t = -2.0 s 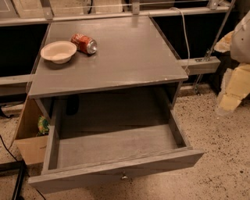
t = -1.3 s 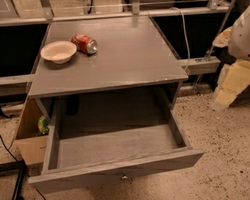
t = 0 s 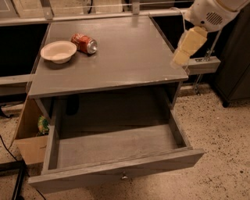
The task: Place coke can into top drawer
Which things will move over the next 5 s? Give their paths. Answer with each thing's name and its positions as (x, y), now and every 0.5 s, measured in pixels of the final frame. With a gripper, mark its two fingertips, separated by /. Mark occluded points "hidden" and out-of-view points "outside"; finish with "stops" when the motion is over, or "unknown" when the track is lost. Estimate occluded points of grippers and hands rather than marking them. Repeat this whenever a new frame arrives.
robot gripper: (175, 66)/(176, 55) (155, 58)/(156, 51) (140, 57)/(141, 51) (128, 60)/(130, 53) (125, 62)/(126, 55) (120, 61)/(121, 55) (113, 58)/(114, 52) (108, 57)/(110, 51) (103, 57)/(104, 51) (97, 57)/(98, 51) (91, 56)/(93, 49)

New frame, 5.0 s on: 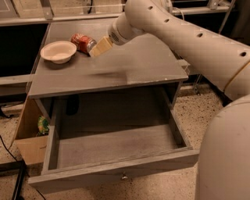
robot gripper: (91, 56)/(93, 49) (83, 56)/(86, 48) (80, 56)/(84, 47) (82, 58)/(87, 47) (85, 59)/(89, 44) (87, 56)/(90, 42) (84, 57)/(90, 42) (80, 53)/(87, 40) (82, 51)/(87, 39) stops

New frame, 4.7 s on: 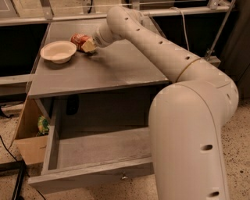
red Coca-Cola can: (84, 44) (84, 44) (86, 44) (88, 44) (91, 45) (100, 46) (105, 50) (107, 53) (108, 52) (110, 49) (116, 45)
white paper bowl: (59, 52) (59, 52) (57, 53) (55, 54) stops
robot gripper: (83, 50)/(87, 39) (83, 50)/(87, 39) (85, 50)/(89, 39) (87, 50)/(92, 39) (91, 52)/(97, 40) (100, 54)/(107, 41) (104, 59)/(113, 45) (105, 62)/(116, 48) (106, 60)/(117, 46) (110, 58)/(120, 42) (119, 55)/(129, 36)

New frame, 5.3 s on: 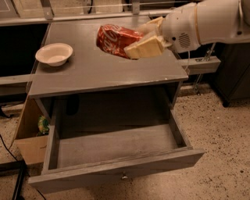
red Coca-Cola can: (120, 42) (120, 48) (120, 54) (124, 71) (124, 88) (123, 103) (123, 111) (123, 116) (122, 122) (119, 127) (116, 130)
robot gripper: (126, 53)/(135, 32) (126, 59)/(134, 37) (127, 64)/(133, 41) (131, 81)/(134, 59) (132, 97)/(133, 75) (130, 111)/(131, 90) (130, 119)/(130, 98) (129, 124)/(129, 104) (128, 129)/(128, 110) (125, 134)/(125, 115) (121, 137)/(121, 119)

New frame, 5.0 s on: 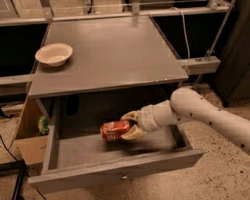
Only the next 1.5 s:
red Coca-Cola can: (116, 130) (112, 132) (111, 134) (110, 135)
robot gripper: (121, 137)/(121, 119) (117, 138)/(116, 122) (116, 140)/(115, 124) (115, 141)/(114, 125)

